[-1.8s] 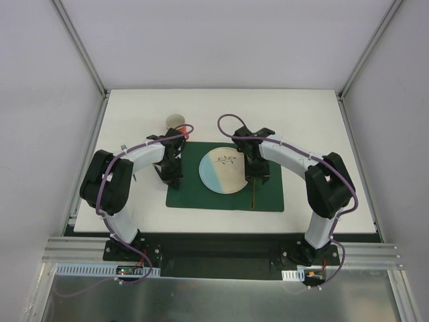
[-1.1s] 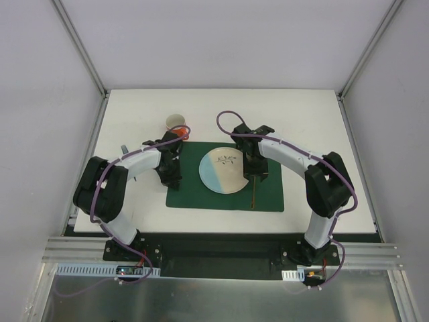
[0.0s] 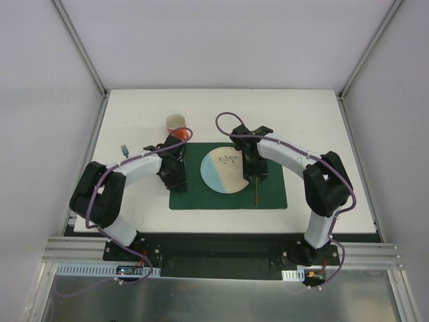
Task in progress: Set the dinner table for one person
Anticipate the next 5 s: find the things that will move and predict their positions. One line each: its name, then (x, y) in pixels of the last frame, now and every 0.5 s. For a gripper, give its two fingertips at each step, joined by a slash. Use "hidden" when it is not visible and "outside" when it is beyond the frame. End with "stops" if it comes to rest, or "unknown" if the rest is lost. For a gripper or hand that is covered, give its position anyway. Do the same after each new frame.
orange mug: (177, 127) (177, 127) (177, 127) (177, 127) (177, 127) (177, 127) (177, 127) (180, 124) (200, 126) (204, 127) (204, 127)
robot's left gripper: (179, 191)/(185, 190) (174, 182)/(191, 179) (161, 159)/(178, 154) (149, 160)/(168, 153) (141, 156)/(163, 148) (150, 130)/(168, 123) (161, 126)/(171, 123) (169, 124)/(170, 124) (190, 126)/(192, 125) (188, 125)/(197, 123) (188, 122)/(204, 118)
robot's right gripper: (252, 181)/(260, 181) (250, 182)/(258, 181) (234, 151)/(250, 150) (197, 129)/(212, 134) (191, 135)/(203, 142) (206, 131)/(220, 134) (215, 150)/(231, 152) (220, 160)/(236, 161) (222, 162)/(239, 163) stops

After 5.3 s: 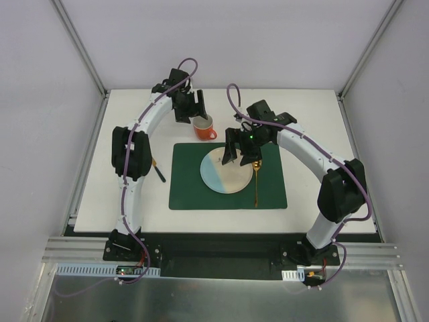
orange mug: (204, 127) (204, 127) (204, 127) (204, 127) (204, 127) (204, 127) (204, 127) (205, 132) (212, 130) (223, 128) (244, 142)
robot's left gripper: (191, 121)/(207, 117) (179, 107)/(197, 102) (159, 145)/(178, 138) (155, 157)/(174, 150) (155, 159)/(174, 152) (154, 160)/(174, 153) stops
robot's right gripper: (223, 163)/(240, 164) (230, 153)/(249, 154) (222, 126)/(241, 125) (204, 121)/(221, 120) (200, 119)/(215, 118) (206, 118)/(221, 118) (209, 122)/(216, 122) (212, 126)/(212, 126) (215, 125)/(215, 125) (233, 120)/(233, 120) (253, 133)/(253, 133)

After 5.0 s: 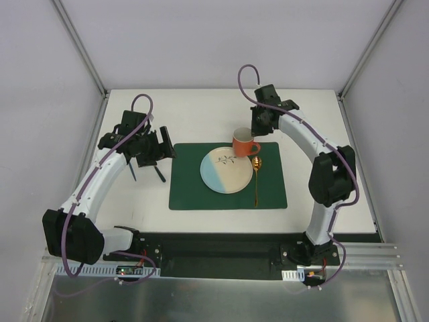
orange mug: (244, 142) (257, 141) (266, 146) (269, 137) (269, 138) stops
robot's right gripper: (254, 134)/(254, 134) (268, 134)/(268, 134) (277, 139)/(277, 139) (281, 131)/(281, 131) (280, 133)/(280, 133) (279, 133)/(279, 133) (278, 135)/(278, 135) (277, 135)/(279, 135) (275, 135)/(280, 136) (272, 133)/(284, 135) (273, 132)/(285, 134)

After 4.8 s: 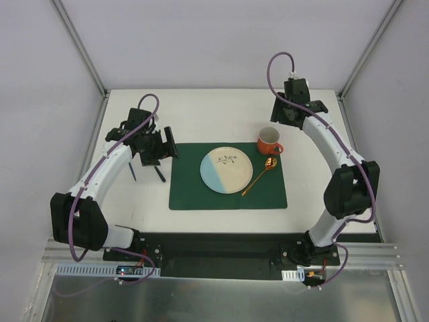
robot's left gripper: (160, 162)/(179, 156) (163, 159)/(182, 153) (163, 166)/(182, 160) (163, 167)/(181, 161) (163, 166)/(181, 160) (163, 166)/(181, 160) (163, 167)/(181, 162) (163, 167)/(181, 162) (163, 167)/(181, 162) (165, 167)/(184, 162) (171, 169)/(190, 165)
robot's right gripper: (274, 119)/(287, 122) (266, 171)/(277, 171) (260, 174)/(270, 174) (246, 173)/(254, 173) (249, 182)/(258, 182) (252, 187)/(258, 187) (250, 182)/(257, 182) (251, 184)/(256, 184) (252, 184)/(254, 184) (261, 184)/(270, 184) (274, 169)/(281, 169)

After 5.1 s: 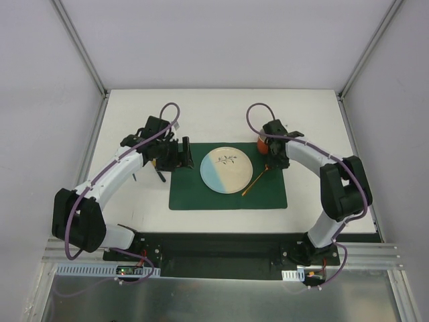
robot's left gripper: (175, 169)/(194, 166) (183, 173)/(202, 172) (193, 180)/(211, 181) (196, 182)/(214, 183) (196, 181)/(214, 183) (196, 181)/(214, 183) (196, 181)/(214, 183) (195, 181)/(214, 182) (195, 181)/(214, 182) (193, 179)/(212, 180) (157, 170)/(179, 162)
robot's right gripper: (273, 167)/(280, 168) (270, 164)/(275, 164) (267, 166)/(272, 166) (254, 171)/(260, 171) (255, 174)/(260, 174) (257, 175)/(258, 175) (259, 175)/(259, 175) (259, 175)/(259, 175) (258, 175)/(260, 175) (258, 174)/(263, 174) (254, 156)/(265, 156)

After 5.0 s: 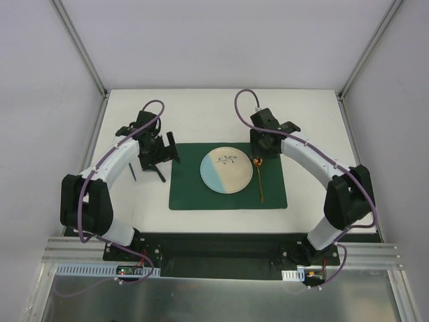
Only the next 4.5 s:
gold knife with dark handle: (154, 164) (154, 164) (154, 164) (154, 164) (159, 161) (186, 156) (206, 161) (211, 167) stops
robot's left gripper: (158, 169)/(180, 161) (156, 174)/(175, 165) (151, 171)/(169, 161) (153, 171)/(165, 163) (158, 167)/(159, 166) (185, 151)/(186, 151) (211, 166)/(212, 166) (212, 172)/(213, 172) (207, 171)/(221, 169) (201, 153)/(215, 149)
robot's right gripper: (254, 157)/(265, 157) (259, 169)/(271, 169) (265, 176)/(278, 175) (269, 178)/(281, 177) (268, 179)/(280, 178) (263, 172)/(274, 171) (264, 168)/(275, 167) (268, 166)/(279, 165) (269, 168)/(280, 167) (262, 168)/(272, 168)

